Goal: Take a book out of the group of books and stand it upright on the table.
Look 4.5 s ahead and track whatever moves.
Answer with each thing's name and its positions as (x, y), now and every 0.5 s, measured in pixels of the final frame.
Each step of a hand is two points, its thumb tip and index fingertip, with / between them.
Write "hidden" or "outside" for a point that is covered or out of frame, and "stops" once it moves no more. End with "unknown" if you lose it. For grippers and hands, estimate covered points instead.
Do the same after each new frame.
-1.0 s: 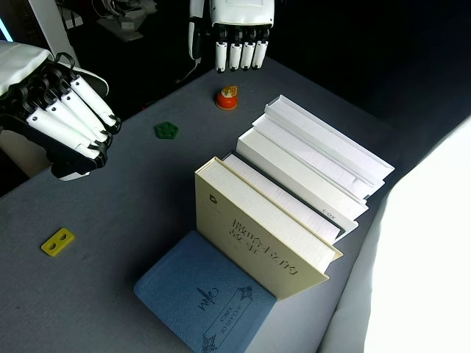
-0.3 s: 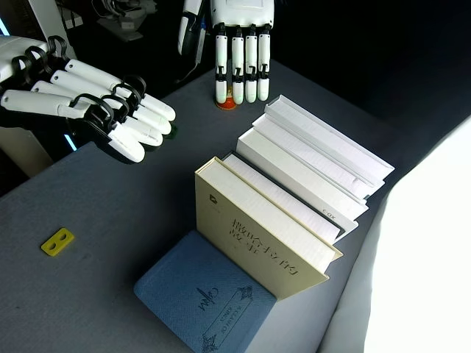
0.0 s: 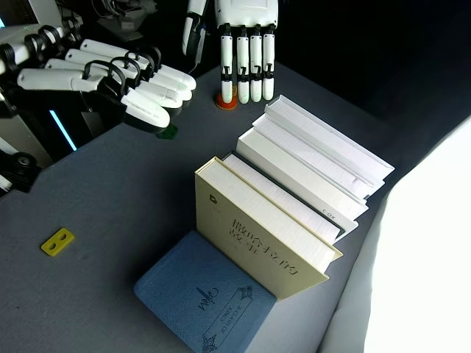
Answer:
black hardcover book: (268, 220) (268, 220) (268, 220) (266, 218) (257, 209) (238, 192) (224, 181) (214, 178) (212, 186) (212, 198)
left robot hand: (110, 84)/(194, 85) (158, 96)/(236, 101) (199, 116)/(253, 146) (201, 114)/(253, 154) (185, 106)/(238, 140) (152, 94)/(206, 120) (140, 92)/(190, 114) (136, 119)/(180, 138) (130, 132)/(170, 149) (124, 141)/(160, 157)
right robot hand: (186, 54)/(227, 102) (185, 54)/(226, 101) (196, 57)/(236, 104) (196, 58)/(241, 102) (189, 52)/(230, 101) (182, 53)/(221, 102) (189, 59)/(226, 108) (172, 58)/(210, 108) stops

